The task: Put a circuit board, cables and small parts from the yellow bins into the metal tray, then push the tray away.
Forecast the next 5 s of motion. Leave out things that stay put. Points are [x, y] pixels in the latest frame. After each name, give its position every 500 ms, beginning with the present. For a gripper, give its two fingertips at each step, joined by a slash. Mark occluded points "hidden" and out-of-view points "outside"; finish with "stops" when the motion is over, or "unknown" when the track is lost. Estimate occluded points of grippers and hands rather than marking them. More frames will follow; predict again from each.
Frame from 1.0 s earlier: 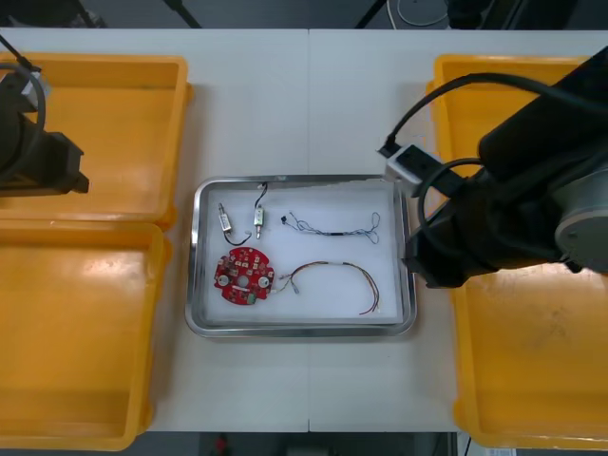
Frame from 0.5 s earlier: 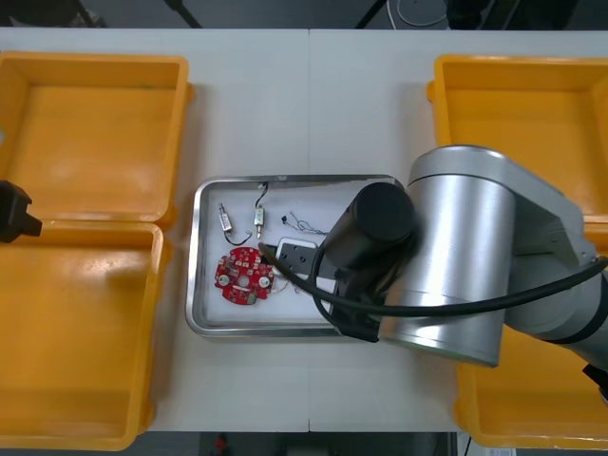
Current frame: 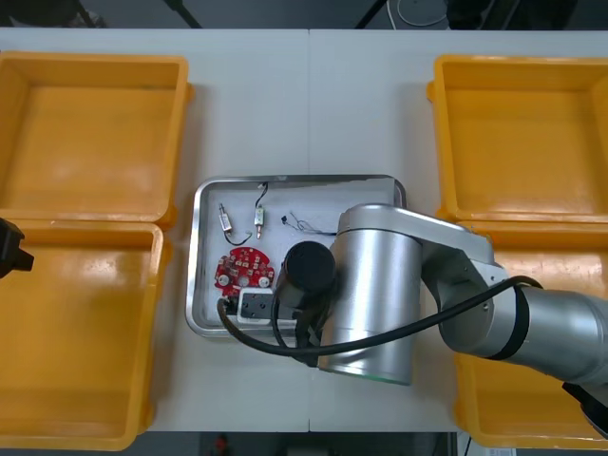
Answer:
metal tray: [301, 255] [301, 255] [301, 255] [300, 253] [302, 231] [308, 187] [309, 151] [305, 127] [306, 104] [307, 92] [308, 92]
red circuit board: [244, 276] [244, 276] [244, 276] [243, 274] [247, 253] [253, 208] [255, 172] [253, 149] [254, 125] [257, 111] [258, 112]
multicolored cable: hidden [331, 282] [331, 282] [330, 281] [332, 258] [336, 212] [336, 177] [332, 153] [333, 131] [333, 118] [333, 117]
thin dark twisted cable: [332, 229] [332, 229] [332, 229] [331, 227] [332, 207] [336, 167] [337, 135] [332, 111] [334, 91] [334, 79] [334, 78]
small silver solenoid with wire: [228, 225] [228, 225] [228, 225] [227, 224] [231, 204] [238, 163] [241, 131] [238, 109] [243, 86] [244, 73] [245, 74]
small silver solenoid with wire: [259, 213] [259, 213] [259, 213] [259, 211] [262, 192] [268, 151] [270, 119] [267, 97] [271, 75] [273, 63] [273, 62]
robot's left gripper: [30, 264]/outside [27, 252]/outside stops
robot's right gripper: [312, 341]/[314, 305] [308, 361]/[308, 327] [305, 354]/[305, 321] [304, 339]/[304, 329] [306, 312]/[306, 303] [312, 257]/[312, 249] [315, 215]/[315, 207] [310, 193]/[310, 186] [308, 163]/[308, 156] [312, 148]/[312, 141] [317, 157]/[320, 129]

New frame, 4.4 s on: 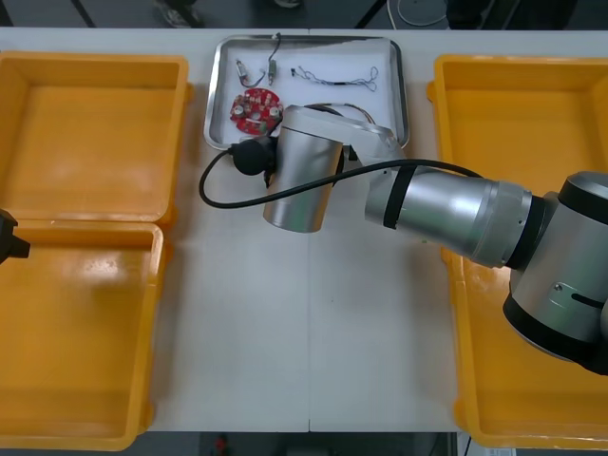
robot's right gripper: [310, 150]/[310, 144] [318, 157]/[319, 129] [314, 178]/[322, 147] [329, 214]/[345, 180] [393, 233]/[422, 210] [483, 250]/[518, 241] [561, 273]/[601, 273] [601, 284]/outside [606, 282]/outside stops

